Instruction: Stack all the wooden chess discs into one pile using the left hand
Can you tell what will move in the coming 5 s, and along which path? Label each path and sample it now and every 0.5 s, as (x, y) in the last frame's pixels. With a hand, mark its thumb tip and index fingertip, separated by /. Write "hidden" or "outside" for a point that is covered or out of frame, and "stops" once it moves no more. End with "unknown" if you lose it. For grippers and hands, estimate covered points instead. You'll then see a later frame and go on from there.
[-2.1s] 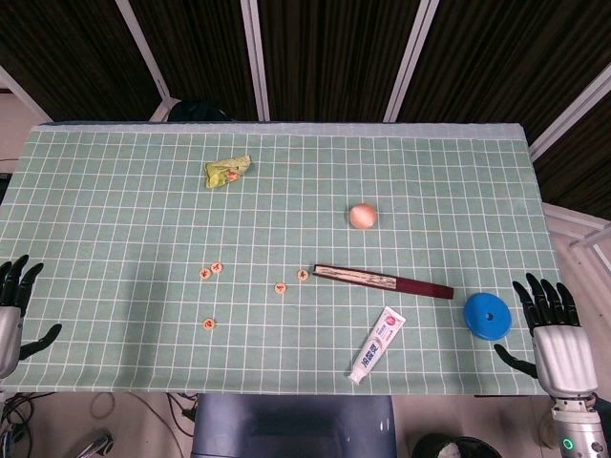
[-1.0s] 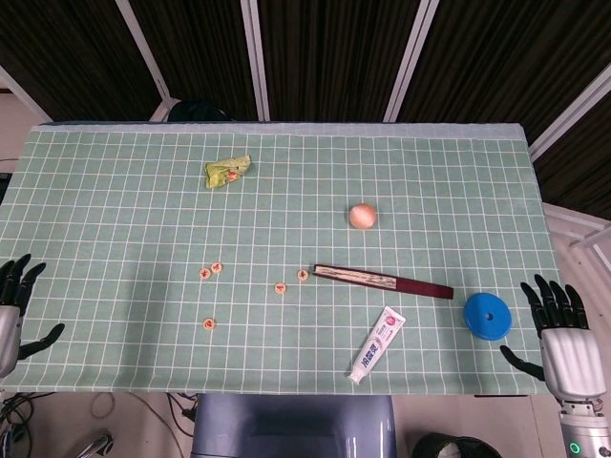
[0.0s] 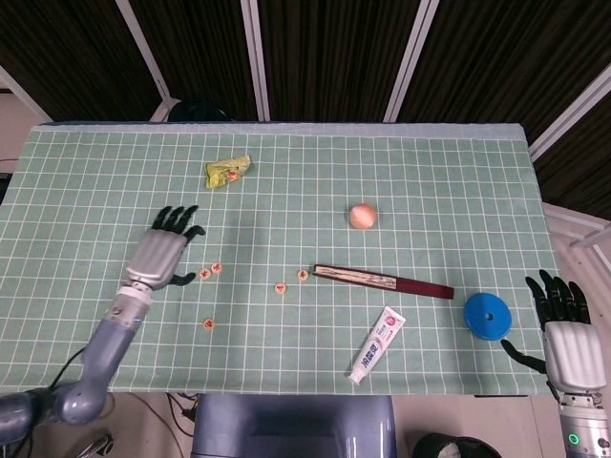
wooden chess disc: (303, 275) (303, 275) (303, 275) (303, 275) hidden hidden hidden (270, 268) (221, 292) (194, 312) (193, 318)
left robot hand: (195, 275)/(204, 233) (268, 277)/(279, 246) (285, 277)/(295, 250) (300, 277)/(309, 263) (300, 278)/(309, 266) (300, 279)/(308, 269) (301, 276)/(310, 265) (267, 277)/(277, 259) (220, 300)/(228, 285) (192, 320)/(200, 306) (191, 324)/(198, 311)
right robot hand: (502, 341)/(527, 278) (505, 338)/(532, 275) (507, 337)/(535, 274) (509, 336)/(538, 273) (510, 335)/(539, 273) (511, 335)/(541, 272) (511, 334)/(542, 271) stops

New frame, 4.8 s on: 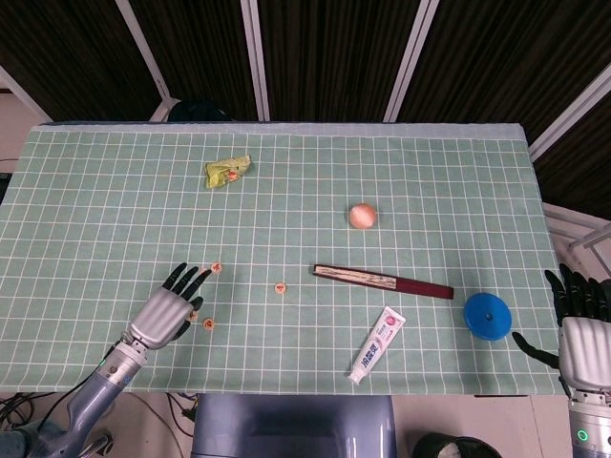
wooden chess disc: (191, 316) (196, 322) (204, 322) (206, 322) (207, 322) (208, 323) (208, 323) (208, 323) (208, 323) (208, 323) hidden
left robot hand: (189, 323)/(197, 309) (193, 327)/(200, 314) (200, 329)/(208, 316) (202, 329)/(211, 316) (204, 330)/(212, 317) (205, 331)/(214, 317) (205, 330)/(213, 316) (205, 331)/(214, 317) (207, 329)/(215, 314) (216, 318)/(225, 300) (257, 297)/(268, 276)

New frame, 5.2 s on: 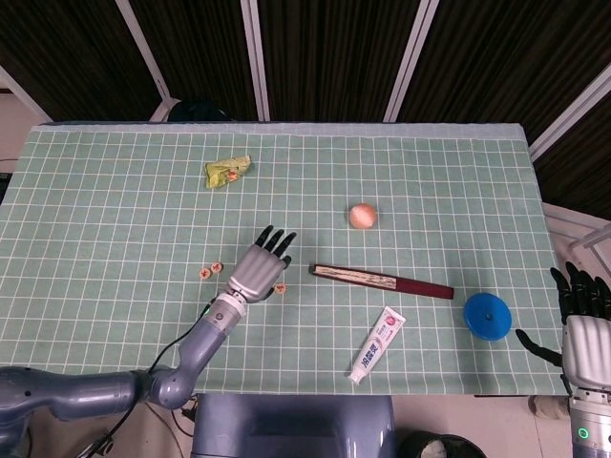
wooden chess disc: (280, 287) (280, 287) (280, 287) hidden hidden hidden hidden hidden (220, 313) (209, 319) (207, 321)
left robot hand: (273, 289)/(285, 267) (277, 290)/(288, 273) (275, 292)/(286, 276) (277, 292)/(287, 280) (277, 292)/(286, 282) (277, 292)/(286, 282) (275, 295)/(287, 281) (244, 303)/(256, 288) (216, 321)/(226, 306) (206, 327)/(216, 312) (204, 328)/(213, 314)

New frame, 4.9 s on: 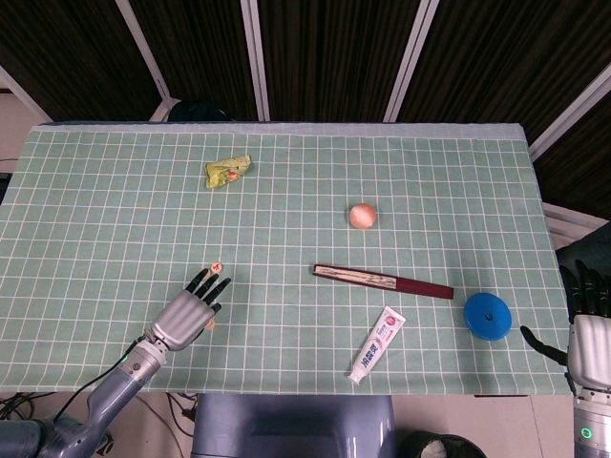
left robot hand: (203, 328)/(213, 314) (205, 327)/(215, 316) (205, 327)/(215, 316) (205, 327)/(215, 316) (205, 327)/(216, 316) (198, 311)/(209, 293) (197, 287)/(207, 265) (201, 276)/(210, 256) (201, 280)/(211, 261) (201, 280)/(210, 265) (201, 280)/(210, 266)

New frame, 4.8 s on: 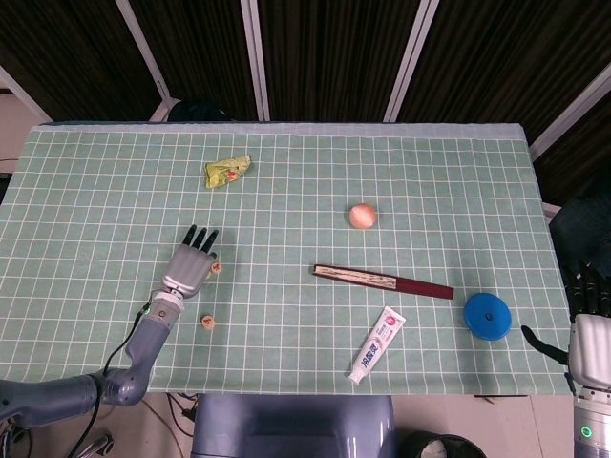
wooden chess disc: (204, 273) (204, 273) (205, 273) (206, 273) (198, 296) (203, 312) hidden hidden (209, 319) stops
left robot hand: (201, 280)/(210, 266) (201, 280)/(209, 266) (202, 279)/(210, 266) (202, 280)/(212, 265) (195, 302)/(205, 286) (199, 319)/(209, 304) (204, 325)/(214, 312) (205, 325)/(215, 313) (205, 325)/(215, 311) (203, 319)/(213, 299) (199, 292)/(210, 267)

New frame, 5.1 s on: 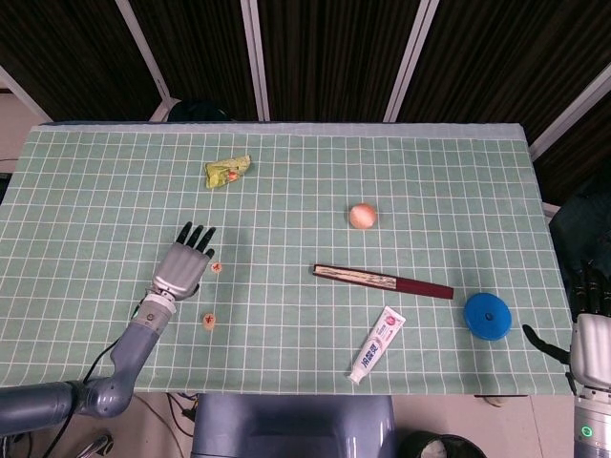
left robot hand: (199, 286)/(209, 260) (213, 274)/(222, 254) (213, 274)/(222, 257) (213, 274)/(221, 261) (213, 274)/(221, 261) (211, 273)/(221, 260) (201, 292)/(212, 277) (199, 314)/(209, 299) (203, 323)/(212, 309) (206, 325)/(216, 312) (207, 325)/(217, 312)

